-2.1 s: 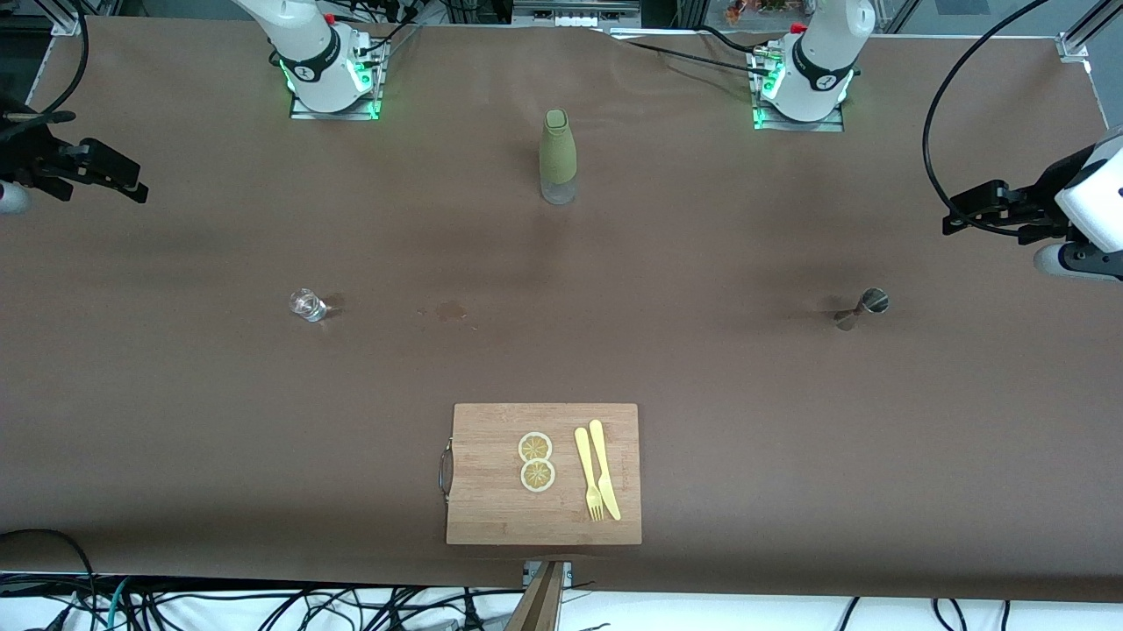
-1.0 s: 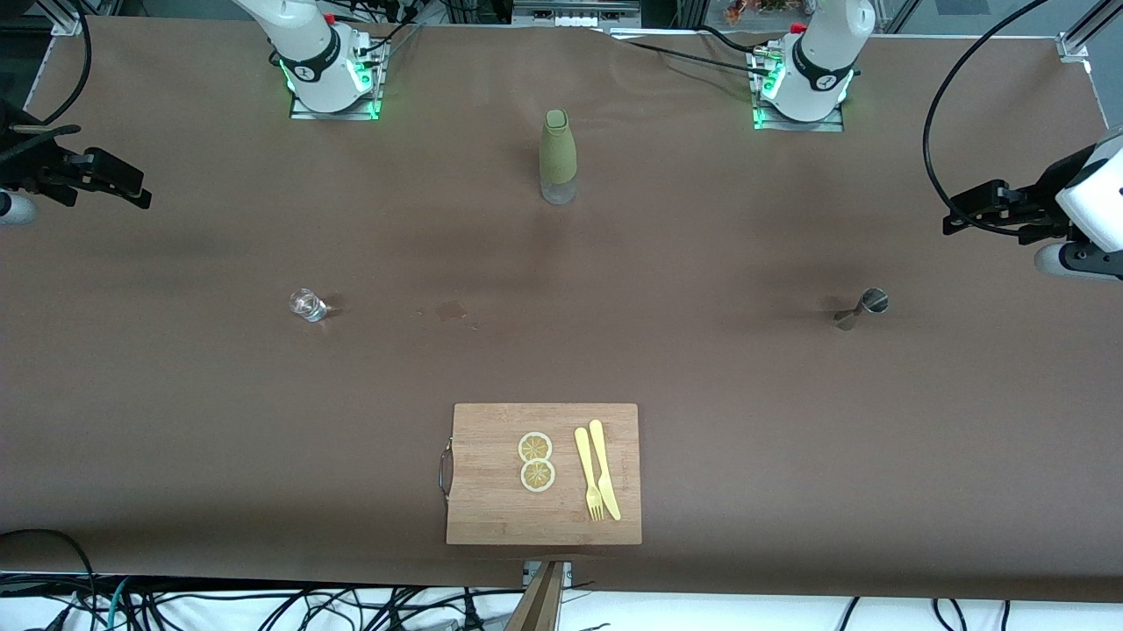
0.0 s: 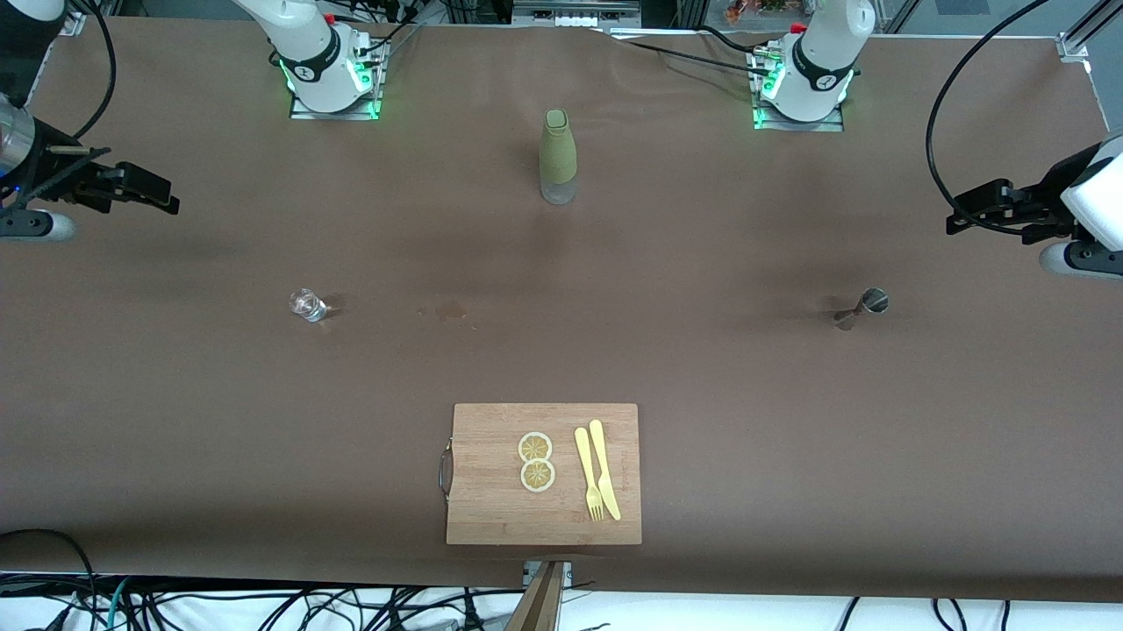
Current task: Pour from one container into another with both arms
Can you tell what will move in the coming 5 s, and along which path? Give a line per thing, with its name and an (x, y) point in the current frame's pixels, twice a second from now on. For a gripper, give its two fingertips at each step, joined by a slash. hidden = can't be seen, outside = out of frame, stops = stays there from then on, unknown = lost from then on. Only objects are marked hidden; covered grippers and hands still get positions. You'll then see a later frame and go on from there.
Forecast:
metal jigger: (862, 308) (862, 308) (862, 308) (862, 308) (862, 308) (862, 308) (862, 308) (862, 308) (860, 300) (814, 315) (744, 327)
robot's left gripper: (949, 226)/(1019, 235) (1015, 227)/(1070, 261) (1002, 245)/(1016, 296) (936, 274)/(935, 324) (887, 293)/(890, 339) (859, 293)/(861, 337) (854, 287)/(855, 331) (852, 283)/(854, 324) (845, 295)/(846, 309) (837, 307)/(838, 316) (725, 327)/(725, 338)
robot's right gripper: (109, 206)/(173, 207) (115, 214)/(177, 204) (102, 221)/(149, 187) (155, 261)/(175, 215) (209, 306)/(222, 259) (249, 323)/(266, 280) (287, 323)/(304, 282) (308, 331)/(326, 291) (314, 329)/(331, 292) (321, 324)/(332, 300) (323, 322)/(332, 303)

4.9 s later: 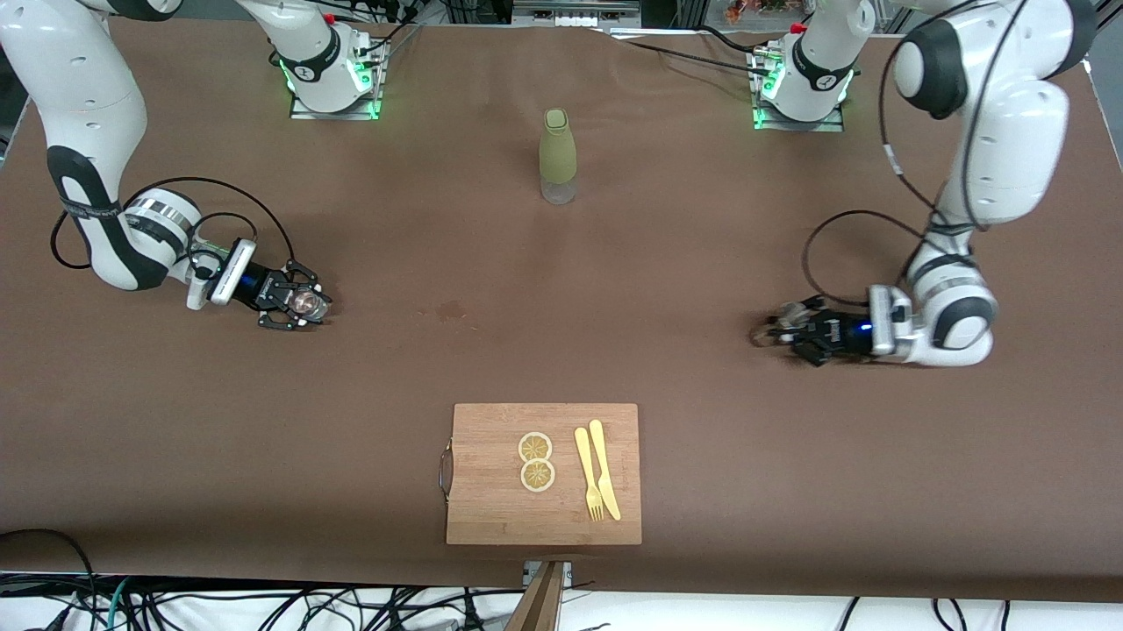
small clear glass: (307, 305) (308, 306) (309, 307) (310, 309) (315, 313) (341, 308) (373, 293) (400, 281) (426, 268) (442, 262) (444, 267)
metal jigger: (779, 326) (654, 328) (554, 321) (509, 301) (490, 294) (482, 294) stops
robot's left gripper: (766, 322)/(766, 332) (622, 329)/(622, 339) (543, 323)/(543, 333) (496, 295)/(495, 305) (480, 296)/(479, 307) stops
robot's right gripper: (323, 323)/(332, 302) (324, 322)/(332, 303) (330, 325)/(337, 308) (332, 326)/(338, 310) (342, 332)/(347, 317) (368, 332)/(373, 316) (413, 310)/(418, 293) (443, 290)/(447, 273) (470, 281)/(473, 265) stops

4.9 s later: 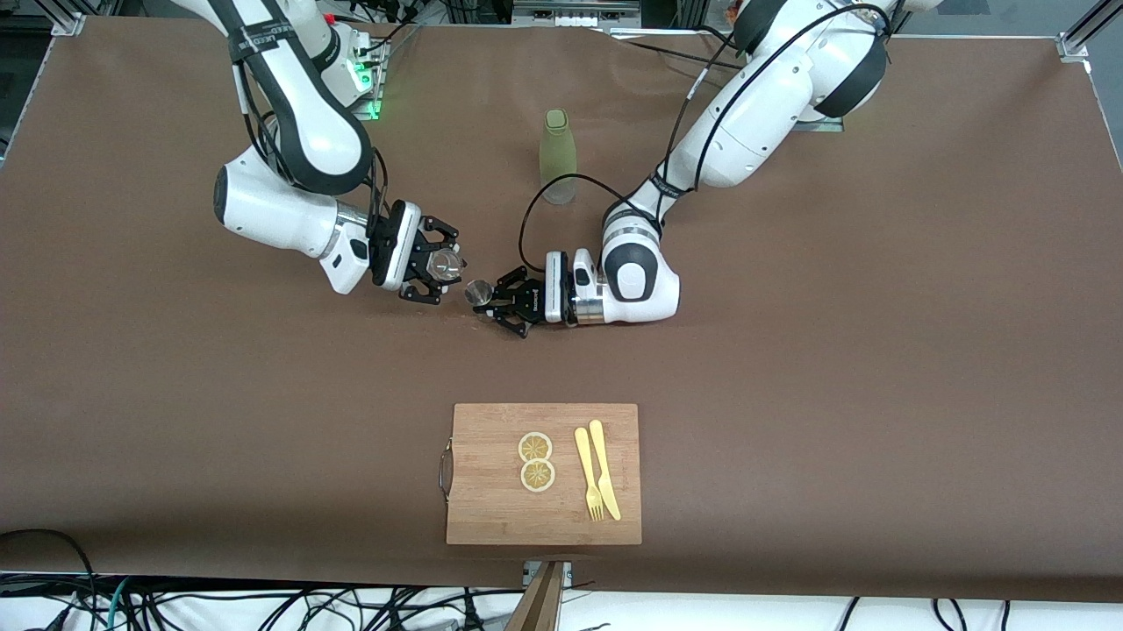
small clear glass: (444, 266) (447, 270) (453, 272) (447, 270) (440, 268) (398, 276) (356, 283) (329, 293) (324, 307) (320, 319) (323, 325)
metal jigger: (481, 296) (481, 298) (483, 298) (483, 299) (483, 300) (484, 305) (485, 309) (492, 314) (508, 320) (536, 325) (597, 328)
robot's left gripper: (473, 300)/(472, 310) (474, 301)/(473, 311) (473, 301)/(473, 310) (474, 301)/(473, 311) (475, 302)/(475, 312) (474, 303)/(474, 313) (475, 311)/(475, 321) (484, 320)/(483, 330) (497, 323)/(497, 333) (522, 328)/(521, 338) (577, 327)/(576, 338)
robot's right gripper: (464, 282)/(469, 266) (463, 287)/(467, 273) (464, 287)/(469, 274) (461, 285)/(466, 271) (454, 285)/(459, 271) (423, 292)/(428, 278) (392, 297)/(395, 283) (357, 303)/(360, 290) (352, 316)/(354, 303) (351, 333)/(353, 321) (350, 344)/(353, 319)

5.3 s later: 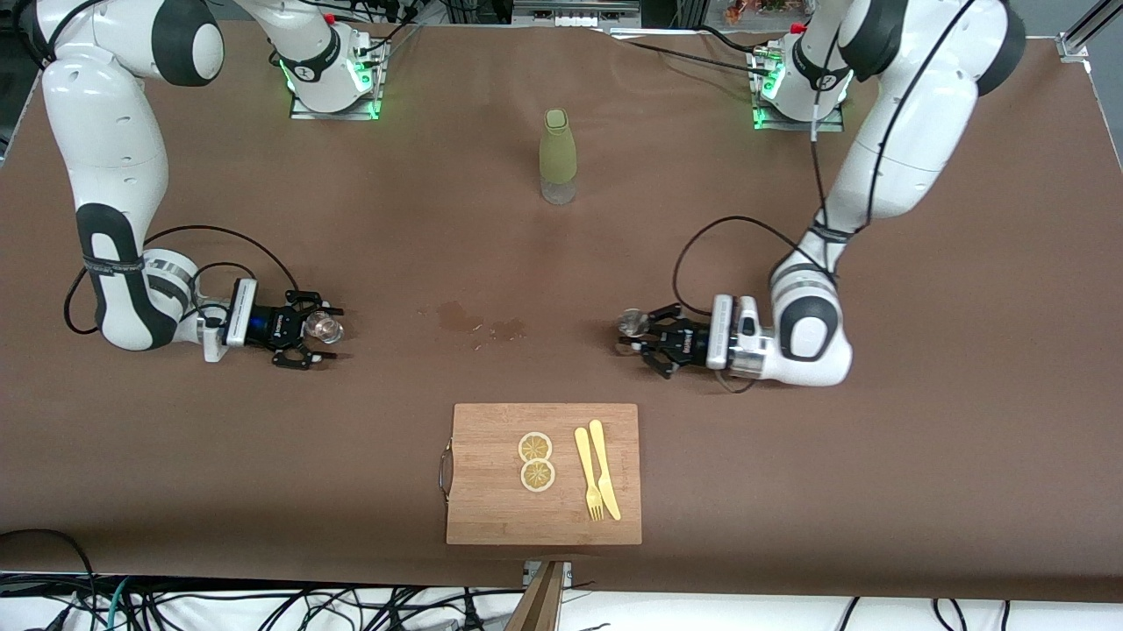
metal jigger: (630, 330) (746, 327) (815, 315) (860, 300) stops
robot's left gripper: (622, 329)/(620, 339) (737, 326)/(736, 336) (829, 310)/(828, 320) (846, 299)/(846, 309) (847, 295)/(847, 304) (854, 289)/(854, 317) (921, 277)/(912, 324) (948, 274)/(954, 316) (913, 267)/(946, 303) (945, 251)/(996, 294) (987, 252)/(1059, 269)
robot's right gripper: (336, 354)/(343, 314) (325, 358)/(333, 314) (289, 346)/(296, 301) (251, 331)/(258, 284) (210, 315)/(223, 267) (182, 297)/(204, 255) (163, 281)/(190, 242) (138, 246)/(180, 218) (118, 215)/(177, 200) (114, 223)/(183, 213) (89, 219)/(153, 213)

